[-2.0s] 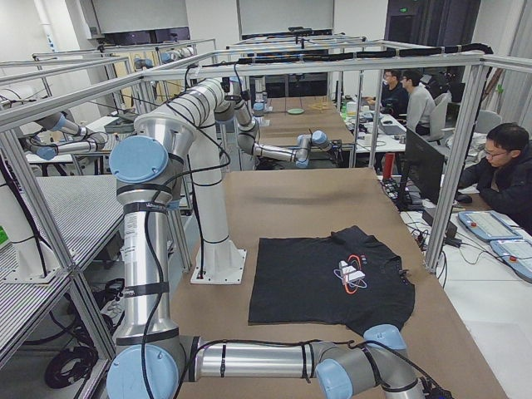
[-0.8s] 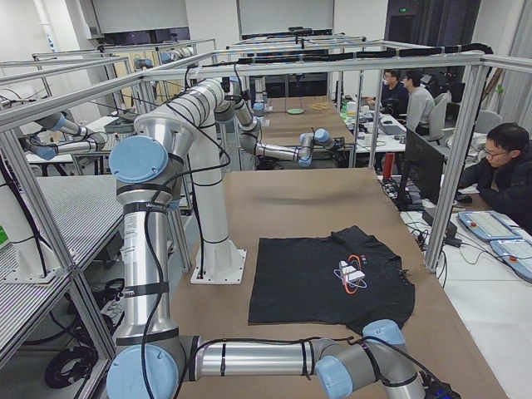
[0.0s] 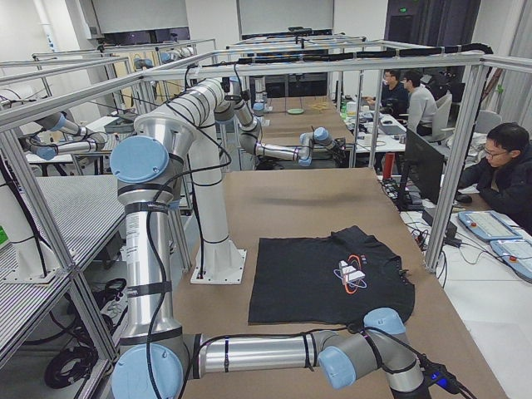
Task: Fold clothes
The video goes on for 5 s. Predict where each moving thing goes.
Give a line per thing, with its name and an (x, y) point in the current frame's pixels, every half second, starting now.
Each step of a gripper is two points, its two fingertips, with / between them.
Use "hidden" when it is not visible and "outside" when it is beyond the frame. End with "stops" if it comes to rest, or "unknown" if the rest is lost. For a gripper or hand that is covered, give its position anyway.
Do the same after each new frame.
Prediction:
left gripper: (345, 168)/(343, 168) (348, 179)/(346, 179) (351, 190)/(349, 190) (357, 198)/(354, 199) (362, 207)/(360, 208) (365, 211)/(362, 212) (365, 211)/(362, 212) (365, 210)/(362, 211) (365, 210)/(362, 211) (365, 211)/(362, 212) (364, 216)/(361, 217)
right gripper: outside outside (431, 395)/(426, 397) (415, 379)/(410, 382) (399, 363)/(394, 366) (390, 351)/(385, 353) (386, 341)/(382, 343) (382, 331)/(379, 332) (377, 309)/(375, 310) (372, 282)/(369, 283) (367, 283)/(364, 284)

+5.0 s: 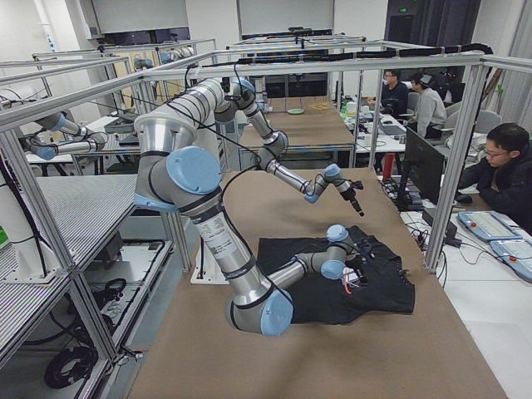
left gripper: (364, 215)/(362, 216) (361, 220)/(359, 221) (359, 224)/(356, 225) (357, 228)/(354, 229) (357, 229)/(355, 229) (359, 224)/(357, 225) (359, 232)/(358, 233) (360, 242)/(358, 243) (353, 235)/(351, 236) (346, 228)/(344, 228) (339, 220)/(336, 221)
right gripper: (367, 283)/(364, 284) (367, 283)/(364, 285) (367, 283)/(363, 285) (367, 283)/(363, 285) (367, 284)/(363, 285) (367, 285)/(363, 287) (369, 292)/(365, 294) (371, 300)/(367, 302) (363, 295)/(359, 297) (354, 288)/(349, 290) (345, 282)/(340, 284)

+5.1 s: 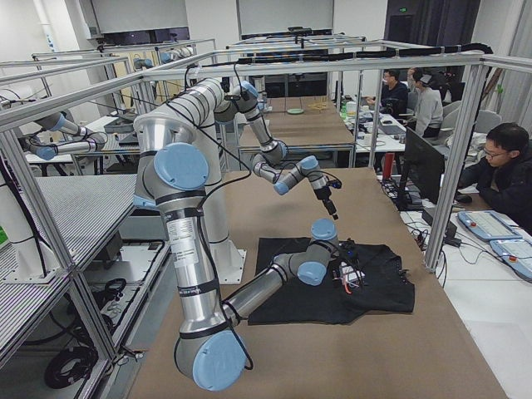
left gripper: (338, 219)/(335, 219) (323, 222)/(321, 222) (322, 223)/(319, 224) (341, 226)/(338, 228) (367, 232)/(364, 234) (379, 238)/(376, 240) (386, 244)/(383, 245) (380, 248)/(377, 250) (384, 245)/(381, 247) stops
right gripper: (343, 281)/(338, 283) (321, 288)/(316, 290) (306, 303)/(301, 305) (298, 313)/(293, 315) (292, 317)/(287, 319) stops

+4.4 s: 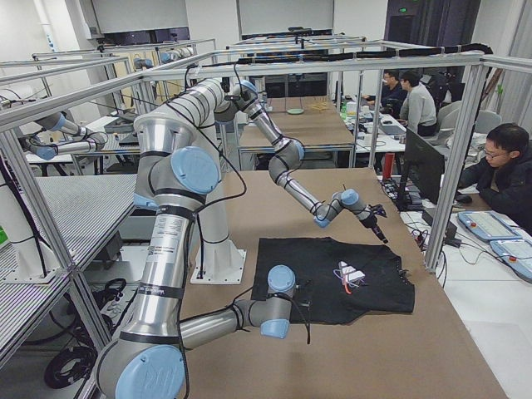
left gripper: (387, 242)/(385, 244) (386, 243)/(384, 244) (384, 244)/(383, 245) (384, 244)/(382, 245) (386, 239)/(384, 240) (381, 235)/(379, 236) (371, 234)/(368, 235) (360, 232)/(358, 233) (336, 231)/(334, 232) (307, 230)/(304, 232) (295, 230)/(293, 231)
right gripper: (293, 316)/(288, 318) (294, 316)/(289, 318) (294, 316)/(289, 318) (294, 317)/(289, 318) (294, 317)/(289, 318) (295, 316)/(290, 318) (296, 315)/(291, 317) (297, 314)/(292, 316) (293, 315)/(288, 317) (286, 316)/(281, 318) (274, 317)/(269, 319)

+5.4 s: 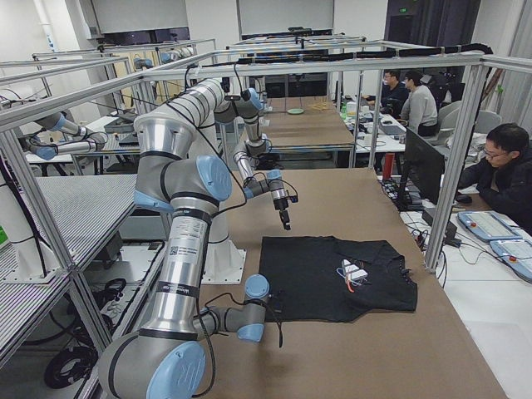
black T-shirt: (333, 278) (333, 278) (333, 278) (333, 278) (334, 278) (334, 277) (334, 277) (334, 276) (332, 275) (325, 273) (307, 273)
left gripper: (289, 229)/(287, 230) (288, 232)/(285, 233) (288, 234)/(285, 235) (286, 234)/(284, 235) (279, 237)/(276, 238) (273, 237)/(271, 237) (268, 237)/(266, 237) (265, 236)/(263, 236) (262, 230)/(261, 230) (259, 221)/(257, 221) (257, 208)/(255, 208)
right gripper: (263, 318)/(258, 320) (258, 320)/(253, 322) (255, 321)/(252, 322) (254, 319)/(252, 320) (254, 314)/(252, 315) (255, 312)/(252, 313) (255, 310)/(253, 311) (255, 309)/(253, 309) (255, 299)/(252, 300) (253, 282)/(250, 283) (249, 272)/(247, 273)

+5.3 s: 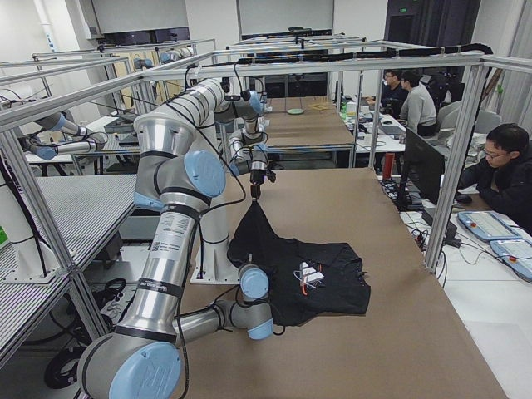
black T-shirt: (297, 273) (311, 276) (315, 275) (319, 275) (322, 275) (323, 276) (325, 276) stops
left gripper: (256, 200)/(254, 200) (283, 210)/(281, 210) (296, 211)/(295, 211) (310, 212)/(308, 212) (320, 214)/(318, 214) (324, 216)/(322, 216) (328, 218)/(327, 219) (331, 218)/(330, 219) (334, 218)/(332, 218) stops
right gripper: (247, 265)/(244, 266) (278, 287)/(275, 288) (295, 287)/(292, 288) (312, 287)/(309, 288) (325, 287)/(322, 288) (334, 288)/(331, 289) (343, 289)/(340, 290) (347, 290)/(345, 290) (350, 290)/(348, 291) (353, 291)/(350, 292) (355, 285)/(350, 287)

